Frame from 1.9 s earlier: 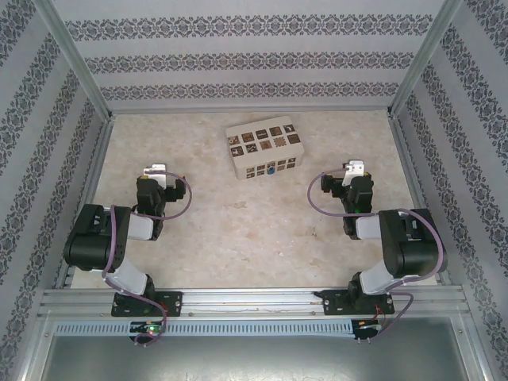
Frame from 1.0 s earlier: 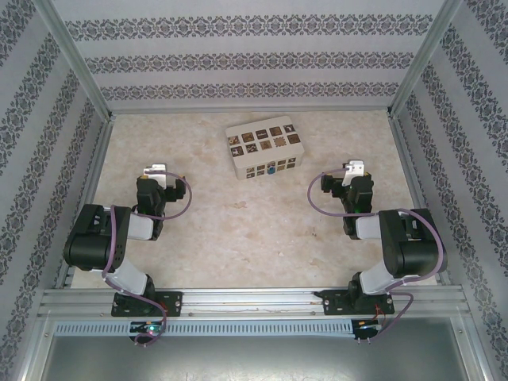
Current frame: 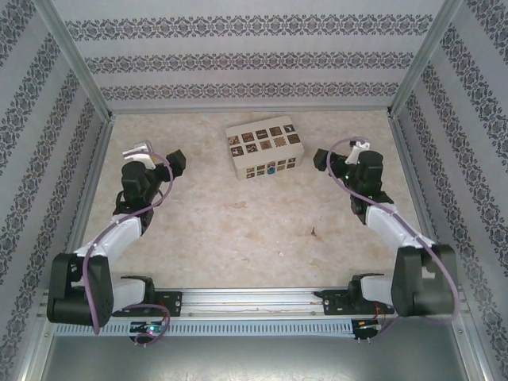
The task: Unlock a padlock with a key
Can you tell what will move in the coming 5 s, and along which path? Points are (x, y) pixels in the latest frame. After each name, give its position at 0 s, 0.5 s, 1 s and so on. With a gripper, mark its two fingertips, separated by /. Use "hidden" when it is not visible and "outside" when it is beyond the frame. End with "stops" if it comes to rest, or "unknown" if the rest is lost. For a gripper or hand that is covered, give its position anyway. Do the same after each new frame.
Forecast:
beige box with picture tiles: (264, 148) (264, 148) (262, 148) (256, 150) (252, 155) (251, 161) stops
small blue padlock: (271, 169) (271, 169) (268, 170) (260, 173) (251, 180) (246, 186) stops
robot's left gripper: (155, 154)/(179, 148) (204, 163)/(222, 155) (226, 158)/(244, 150) (230, 159)/(248, 150) (222, 158)/(242, 150) (216, 159)/(236, 151) (207, 157)/(228, 151) (193, 170)/(215, 166) stops
robot's right gripper: (318, 150)/(341, 155) (295, 139)/(315, 147) (282, 142)/(302, 147) (275, 148)/(294, 151) (266, 166)/(286, 166) (258, 181)/(279, 181) (281, 187)/(305, 188) (303, 218)/(320, 218) (306, 231)/(317, 229) (309, 233)/(317, 232) (310, 235)/(316, 234)

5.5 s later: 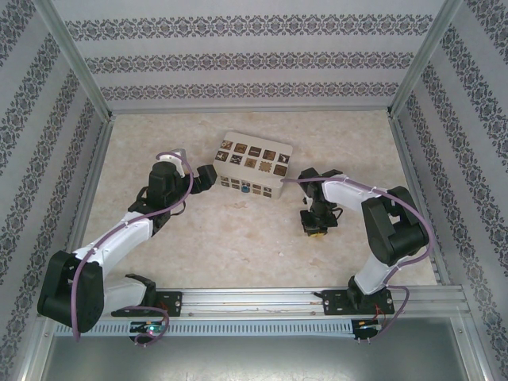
small metal key: hidden hidden hidden (298, 192) (293, 192) (286, 193) (284, 193) (284, 193) (282, 193) stops
robot's left gripper: (191, 170)/(213, 166) (191, 170)/(213, 165) (194, 168)/(216, 164) (209, 162)/(226, 160) (240, 161)/(251, 163) (267, 177)/(276, 182) (280, 188)/(286, 191) (284, 189)/(286, 190) (285, 187)/(285, 187) (280, 182)/(280, 183) (280, 185)/(280, 185)
robot's right gripper: (312, 235)/(313, 235) (312, 231)/(312, 231) (308, 217)/(308, 217) (299, 201)/(299, 201) (293, 198)/(293, 198) (286, 199)/(286, 199) (283, 198)/(283, 198) (283, 197)/(283, 197) (283, 196)/(287, 193) (283, 191)/(293, 185) (277, 194)/(281, 188)

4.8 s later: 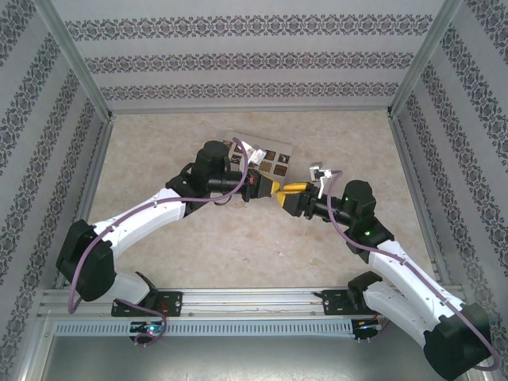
small metal key: (278, 192) (278, 192) (278, 192) (278, 192) (278, 192) (276, 192) (273, 188) (267, 175) (264, 165) stops
robot's left gripper: (280, 184)/(280, 184) (280, 185)/(280, 185) (280, 185)/(280, 185) (281, 186)/(281, 186) (280, 185)/(280, 186) (254, 170)/(262, 177) (217, 170)/(235, 177) (208, 190)/(228, 195) (214, 193)/(234, 198) (222, 196)/(237, 199) (228, 193)/(242, 195)
robot's right gripper: (277, 195)/(283, 188) (276, 195)/(280, 191) (277, 195)/(280, 192) (277, 195)/(279, 192) (278, 193)/(278, 193) (277, 194)/(277, 194) (274, 193)/(274, 193) (269, 180)/(269, 180) (266, 167)/(266, 167) stops

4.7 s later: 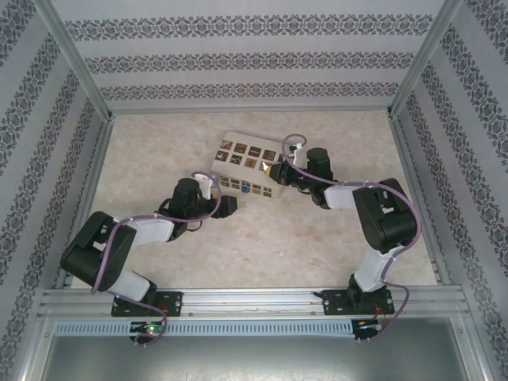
small metal key: (264, 165) (264, 166) (264, 166) (264, 166) (264, 166) (264, 166) (265, 166) (266, 168) (270, 173) (268, 188) (269, 174)
robot's left gripper: (224, 195)/(239, 198) (231, 190)/(244, 192) (236, 186)/(248, 188) (240, 185)/(251, 187) (245, 186)/(255, 188) (248, 185)/(255, 187) (249, 184)/(254, 185) (249, 185)/(252, 185) (252, 193)/(255, 192) (253, 186)/(257, 186) (241, 189)/(255, 191)
robot's right gripper: (266, 170)/(266, 170) (268, 170)/(268, 170) (267, 170)/(267, 170) (266, 171)/(266, 171) (266, 170)/(266, 170) (267, 170)/(267, 170) (266, 170)/(266, 170) (266, 171)/(266, 171) (271, 178)/(271, 178) (270, 193)/(270, 193) (272, 174)/(272, 174)

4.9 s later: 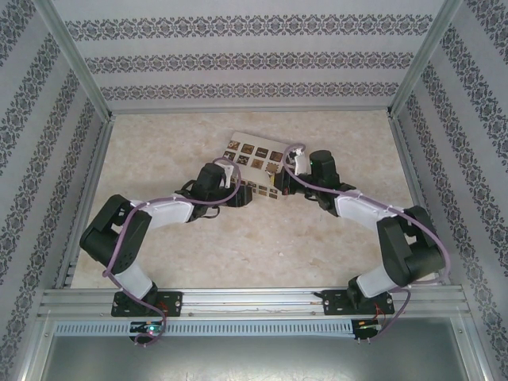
small metal key: (269, 174) (267, 174) (266, 173) (264, 173) (264, 173) (264, 173) (264, 173) (266, 172) (266, 204) stops
robot's left gripper: (240, 190)/(253, 191) (244, 191)/(257, 193) (245, 189)/(257, 191) (243, 186)/(255, 189) (245, 188)/(254, 190) (246, 186)/(255, 188) (249, 185)/(254, 186) (250, 187)/(254, 187) (252, 192)/(256, 191) stops
robot's right gripper: (271, 177)/(271, 177) (273, 174)/(273, 174) (266, 178)/(266, 178) (266, 178)/(266, 178) (266, 178)/(266, 178) (265, 178)/(265, 178) (265, 178)/(265, 178) (267, 175)/(267, 175) (265, 209)/(265, 209) stops

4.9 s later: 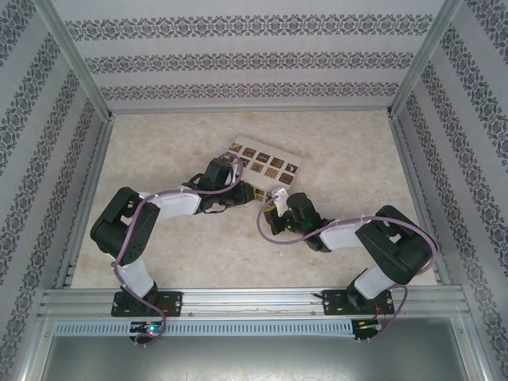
small metal key: (266, 204) (264, 202) (263, 200) (262, 199) (263, 199) (261, 199) (259, 195) stops
robot's left gripper: (253, 194)/(257, 193) (253, 194)/(257, 193) (253, 193)/(257, 192) (253, 193)/(257, 191) (253, 193)/(257, 191) (253, 192)/(257, 191) (253, 191)/(256, 189) (251, 188)/(255, 186) (253, 190)/(256, 189) (251, 195)/(258, 192) (239, 191)/(250, 188)
robot's right gripper: (264, 211)/(264, 211) (262, 207)/(262, 207) (260, 204)/(260, 204) (259, 202)/(259, 202) (260, 202)/(260, 202) (259, 201)/(259, 201) (255, 198)/(255, 197) (253, 194)/(253, 194) (254, 197)/(254, 197) stops

